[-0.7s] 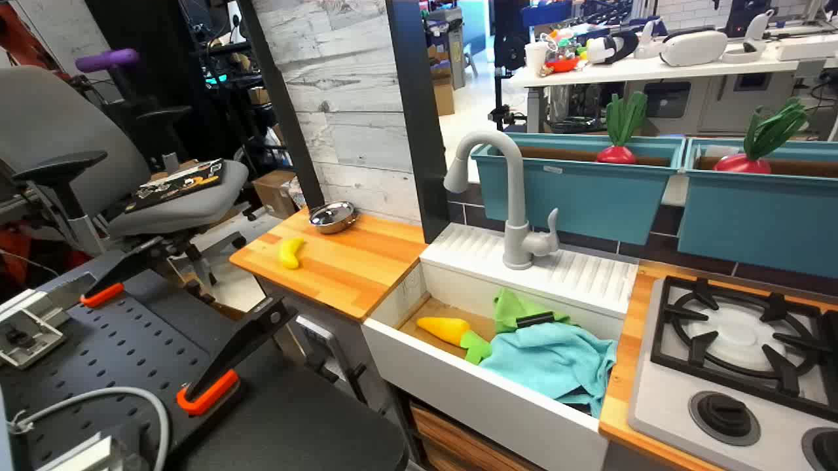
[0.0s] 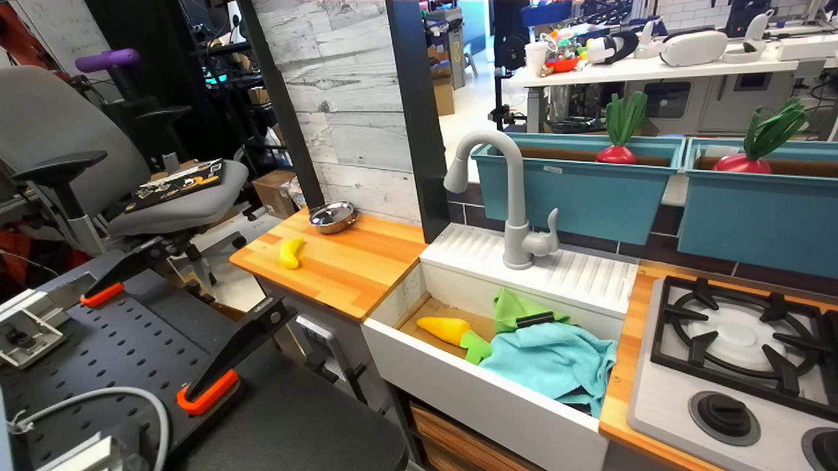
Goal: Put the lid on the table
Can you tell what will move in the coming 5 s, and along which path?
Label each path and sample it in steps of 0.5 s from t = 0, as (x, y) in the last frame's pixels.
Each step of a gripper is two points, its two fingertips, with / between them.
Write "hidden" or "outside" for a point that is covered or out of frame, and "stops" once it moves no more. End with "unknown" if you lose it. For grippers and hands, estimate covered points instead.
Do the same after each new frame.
gripper: outside outside outside (216, 68)/(168, 65) (260, 124)/(217, 117) (296, 157)/(261, 152) (306, 168)/(272, 163) (310, 173)/(277, 169) (321, 197)/(290, 191) (328, 207)/(300, 202) (340, 211)/(313, 206)

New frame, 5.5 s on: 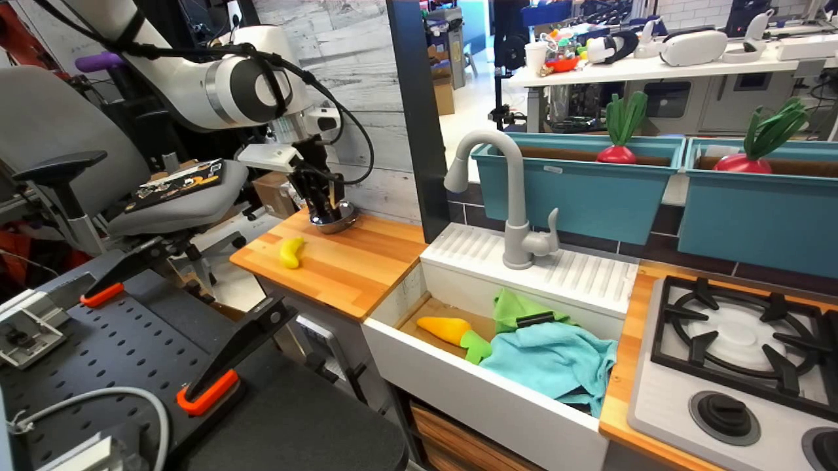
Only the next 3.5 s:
round silver pot lid: (333, 213) (332, 213) (330, 205) (349, 217) (362, 231) (372, 246) (378, 252) (378, 251)
gripper: (337, 217)/(323, 214) (332, 215)/(327, 214) (330, 208)/(324, 207) (341, 212)/(335, 211) (369, 254)/(362, 252) (379, 257)/(363, 250) (377, 252)/(343, 240) (342, 229)/(307, 218)

